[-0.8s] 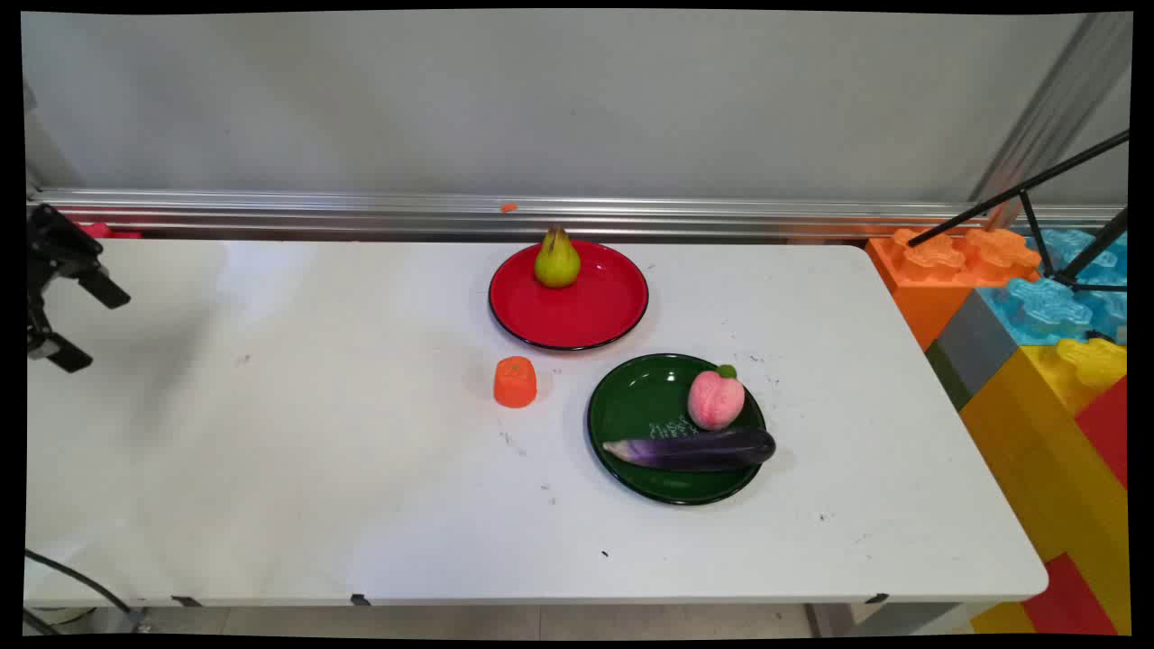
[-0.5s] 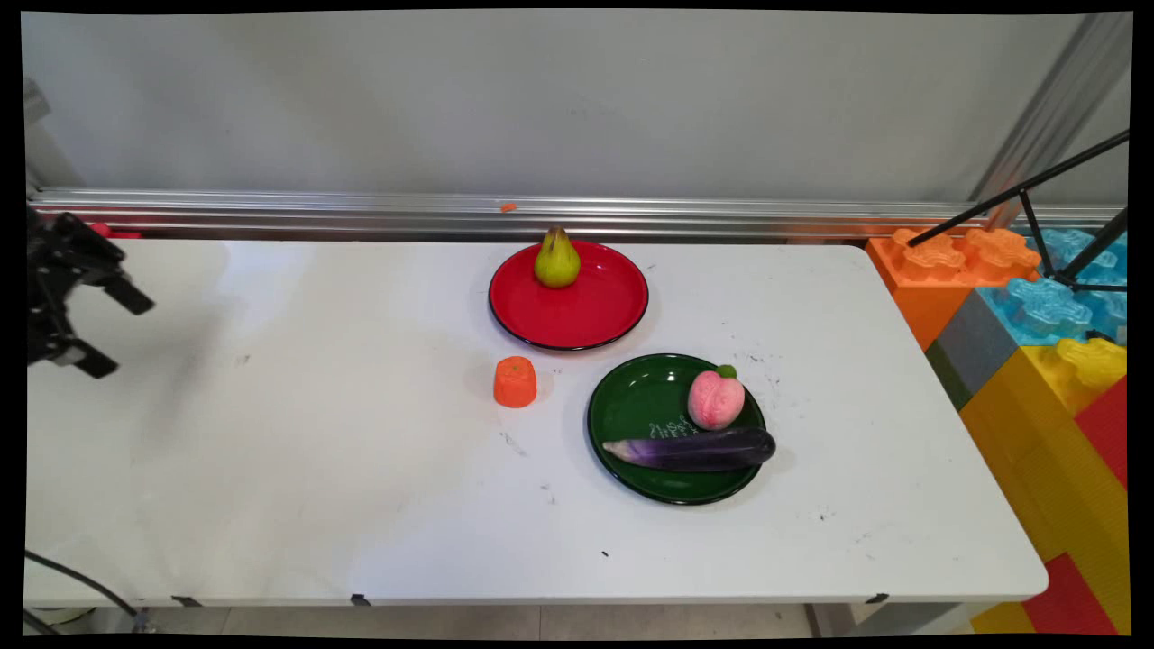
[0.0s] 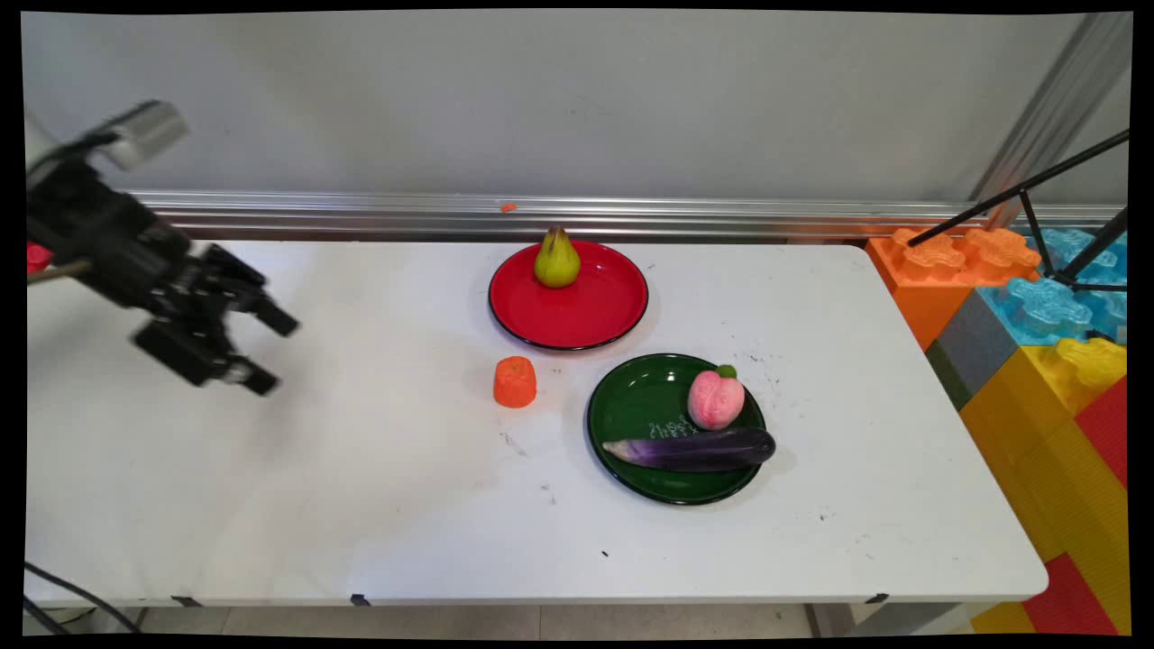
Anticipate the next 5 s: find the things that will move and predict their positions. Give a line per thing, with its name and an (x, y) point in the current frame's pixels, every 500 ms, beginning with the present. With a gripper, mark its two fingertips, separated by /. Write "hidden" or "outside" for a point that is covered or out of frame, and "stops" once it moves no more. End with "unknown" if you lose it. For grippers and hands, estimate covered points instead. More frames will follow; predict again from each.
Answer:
purple eggplant: (692, 451) (692, 451) (692, 451) (692, 451) (692, 451) (692, 451) (696, 447) (696, 432) (692, 411) (688, 389) (640, 366)
black robot gripper: (292, 328)/(270, 386) (442, 337)/(433, 399) (579, 353)/(575, 422) (638, 365)/(628, 439) (667, 381)/(653, 453) (686, 397)/(671, 465) (694, 419)/(682, 462) (693, 416)/(682, 446) (687, 394)/(677, 423) (682, 372)/(672, 401) (632, 347)/(621, 378)

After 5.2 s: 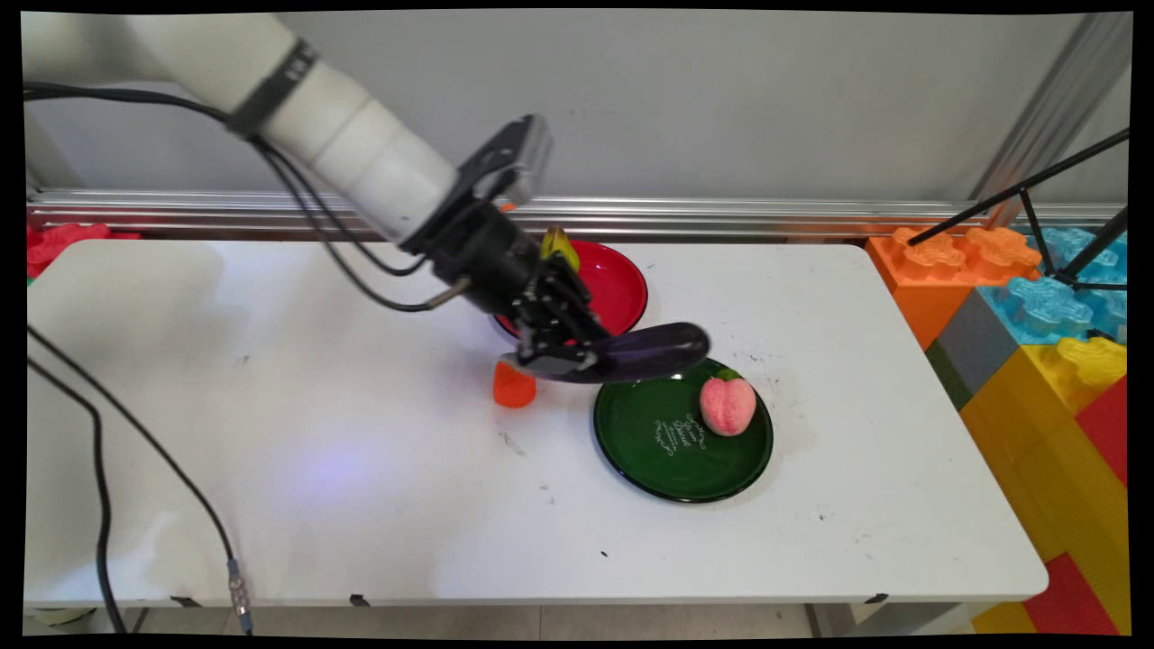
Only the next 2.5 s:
purple eggplant: (611, 357) (542, 379) (511, 434) (497, 467) (492, 486) (490, 498)
black robot gripper: (604, 337)/(591, 370) (535, 361)/(514, 388) (506, 414)/(483, 441) (497, 447)/(472, 475) (493, 467)/(468, 493) (501, 456)/(468, 509)

